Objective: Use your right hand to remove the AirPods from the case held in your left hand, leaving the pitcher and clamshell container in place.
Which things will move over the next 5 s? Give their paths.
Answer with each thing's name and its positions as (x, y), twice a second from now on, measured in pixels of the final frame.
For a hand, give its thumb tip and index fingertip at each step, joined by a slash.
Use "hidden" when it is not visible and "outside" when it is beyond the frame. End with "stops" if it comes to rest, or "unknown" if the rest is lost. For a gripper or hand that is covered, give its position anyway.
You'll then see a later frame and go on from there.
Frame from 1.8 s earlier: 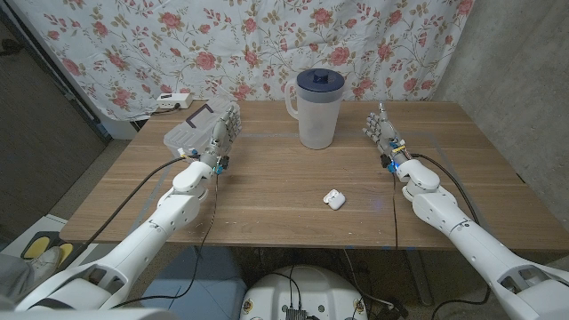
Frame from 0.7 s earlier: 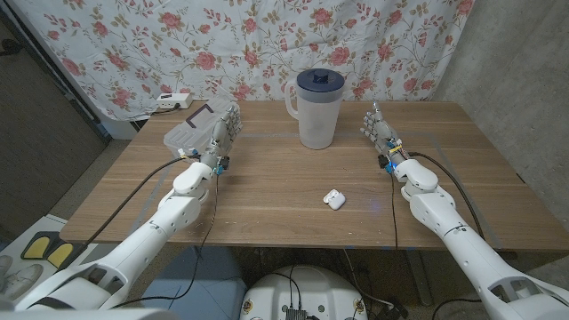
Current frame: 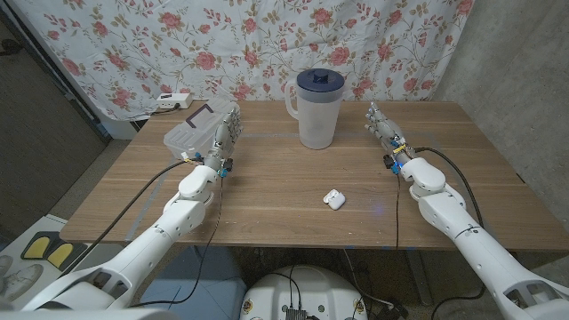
right robot hand: (372, 102)/(368, 111) (371, 107)/(371, 113) (369, 114)/(375, 114) (368, 120)/(377, 114) (368, 123)/(379, 115) (369, 126)/(380, 117) (369, 129)/(382, 119) (370, 132)/(383, 121) (371, 135)/(384, 125) (370, 140)/(383, 127) (366, 145)/(380, 131)

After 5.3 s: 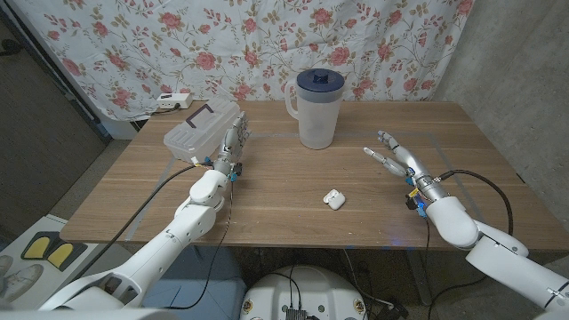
right robot hand: (364, 148)/(379, 132) (359, 155)/(375, 136) (354, 158)/(370, 137) (349, 161)/(365, 138) (345, 165)/(361, 141) (341, 170)/(357, 145) (335, 175)/(351, 149) (328, 180)/(344, 153) (325, 185)/(341, 156) stops

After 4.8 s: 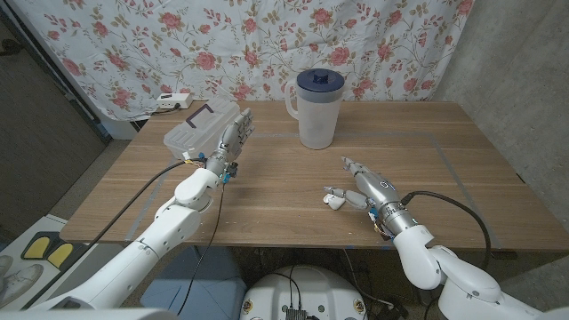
right robot hand: (325, 188)/(341, 157) (325, 189)/(343, 157) (324, 193)/(344, 160) (325, 195)/(345, 162) (325, 197)/(343, 164) (325, 199)/(342, 166) (326, 200)/(341, 167) (326, 202)/(341, 168) stops

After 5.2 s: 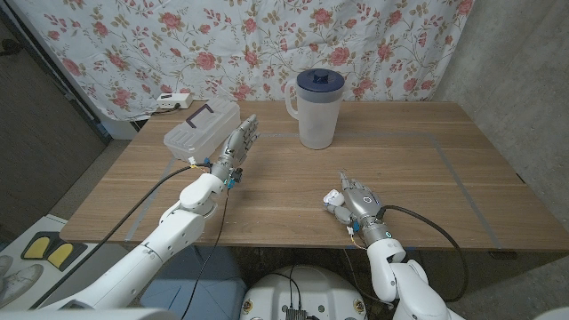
white AirPods case: (334, 199) (334, 199) (334, 199) (334, 199) (334, 199) (334, 199) (333, 200) (333, 200) (333, 198) (334, 189) (335, 179)
left robot hand: (248, 122)/(255, 115) (249, 122)/(256, 115) (250, 124)/(257, 116) (251, 124)/(258, 116) (251, 124)/(259, 117) (252, 125)/(259, 118) (252, 125)/(259, 118) (252, 125)/(259, 118) (252, 126)/(259, 119) (254, 127)/(259, 120) (257, 129)/(260, 121)
right robot hand: (325, 206)/(341, 172) (326, 206)/(342, 172) (326, 207)/(342, 173) (327, 208)/(342, 174) (327, 208)/(341, 175) (327, 207)/(340, 175) (326, 208)/(339, 177) (326, 208)/(339, 177) (327, 206)/(340, 174) (328, 196)/(343, 165) (329, 184)/(346, 156)

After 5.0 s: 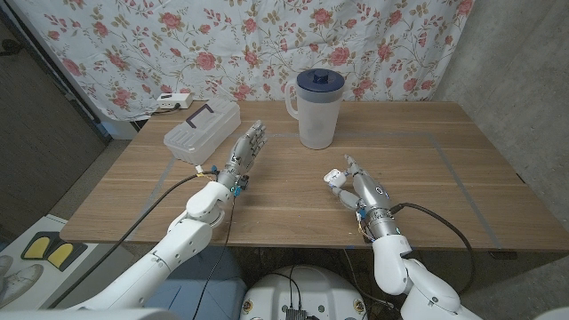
white AirPods case: (335, 179) (337, 165) (342, 155) (344, 145) (346, 135) (345, 128) stops
left robot hand: (257, 129)/(260, 121) (264, 129)/(267, 119) (276, 130)/(277, 120) (288, 131)/(282, 119) (300, 132)/(286, 118) (318, 139)/(299, 120) (330, 143)/(308, 121) (336, 145)/(309, 120) (340, 145)/(311, 120) (343, 146)/(312, 119) (345, 147)/(314, 119)
right robot hand: (329, 184)/(346, 156) (331, 172)/(350, 143) (335, 160)/(356, 132) (337, 150)/(359, 123) (338, 140)/(363, 114) (337, 133)/(364, 108) (337, 130)/(365, 107) (338, 130)/(366, 108) stops

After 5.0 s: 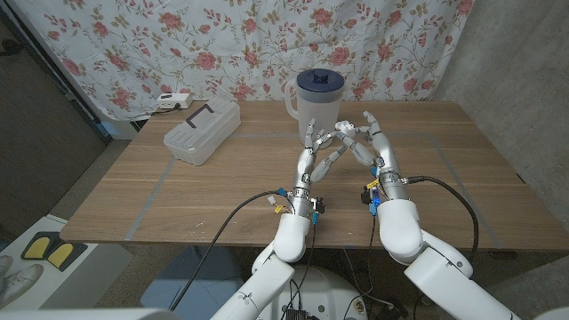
right robot hand: (338, 133)/(365, 112) (337, 133)/(363, 115) (337, 134)/(362, 117) (336, 134)/(361, 118) (337, 135)/(360, 120) stops

